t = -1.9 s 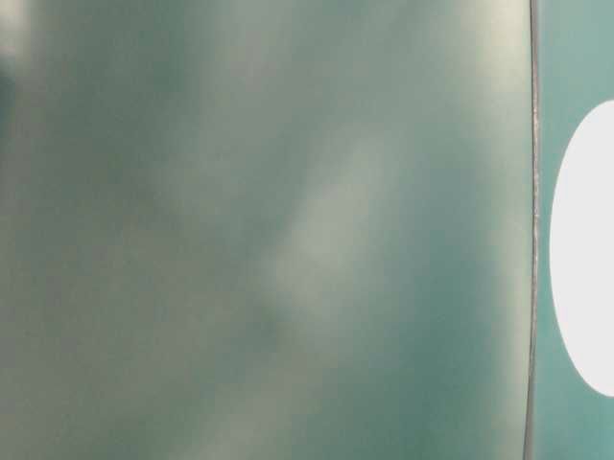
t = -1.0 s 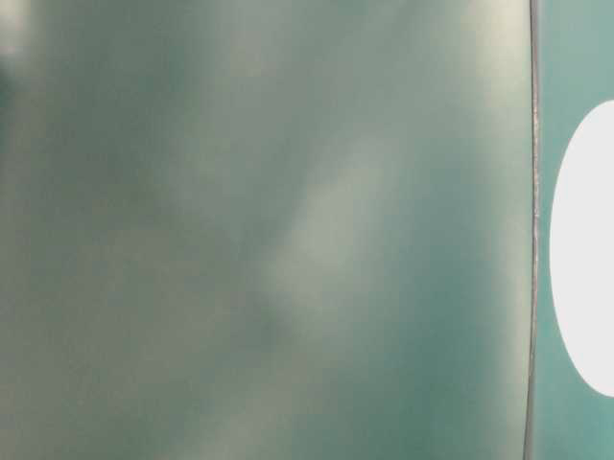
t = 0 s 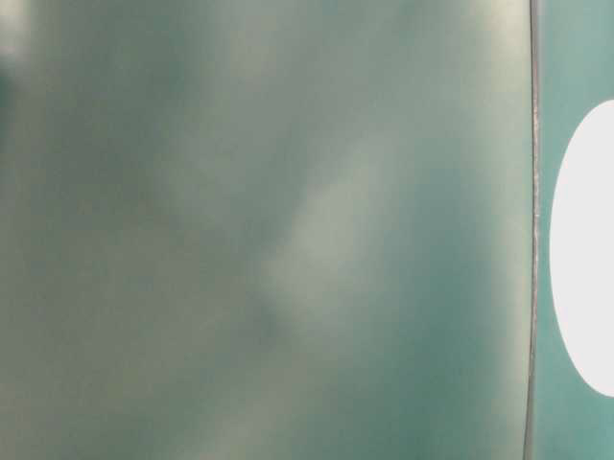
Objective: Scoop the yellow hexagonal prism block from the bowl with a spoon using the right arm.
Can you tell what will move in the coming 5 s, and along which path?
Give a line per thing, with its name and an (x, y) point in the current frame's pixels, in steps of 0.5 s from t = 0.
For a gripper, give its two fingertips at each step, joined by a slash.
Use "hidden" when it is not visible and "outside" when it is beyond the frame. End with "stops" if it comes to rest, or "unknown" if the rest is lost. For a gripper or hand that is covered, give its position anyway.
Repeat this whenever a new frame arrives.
red plastic spoon: hidden hidden hidden hidden hidden (565, 50) (398, 79) (419, 120) (495, 127) (534, 126) (544, 122)
robot's right gripper: outside outside outside outside outside outside outside (354, 42)/(366, 56) (429, 89)/(441, 94) (454, 80)/(463, 79) (470, 98)/(477, 96)

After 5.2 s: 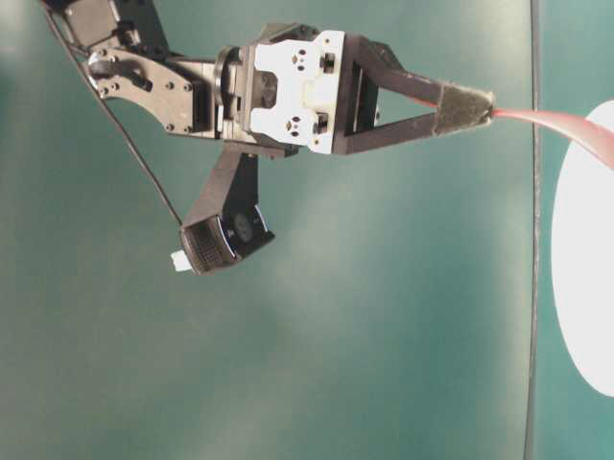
red plastic spoon: (547, 121) (553, 121) (561, 126) (574, 155) (581, 183) (579, 210) (573, 234) (560, 253) (567, 257) (570, 249) (566, 243)
white bowl: (587, 247) (587, 247) (587, 247) (587, 247) (587, 247) (587, 247) (587, 249) (586, 253) (580, 263) (585, 258) (585, 255)
robot's right gripper: (477, 99)/(483, 97) (499, 104)/(502, 101) (526, 113)/(525, 110) (559, 129)/(552, 125) (558, 179)/(548, 170) (556, 215)/(547, 205) (546, 245)/(537, 231) (534, 269)/(527, 252) (543, 273)/(534, 255) (540, 259)/(533, 240) (539, 251)/(531, 234)

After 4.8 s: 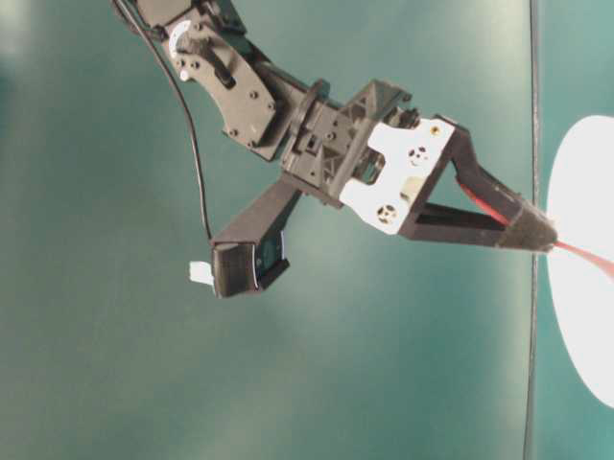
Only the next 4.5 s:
red plastic spoon: (563, 246) (569, 239) (567, 237) (568, 235) (571, 241) (573, 243) (562, 234) (528, 229) (401, 215) (331, 197)
yellow hexagonal block: hidden hidden hidden hidden hidden (599, 337) (574, 313) (529, 301) (398, 283) (327, 261)
robot's right gripper: (540, 256)/(533, 238) (547, 250)/(539, 232) (546, 244)/(538, 227) (544, 234)/(535, 219) (549, 235)/(540, 219) (536, 213)/(527, 201) (537, 185)/(526, 177) (513, 174)/(501, 170) (380, 157)/(377, 161) (286, 124)/(294, 134)

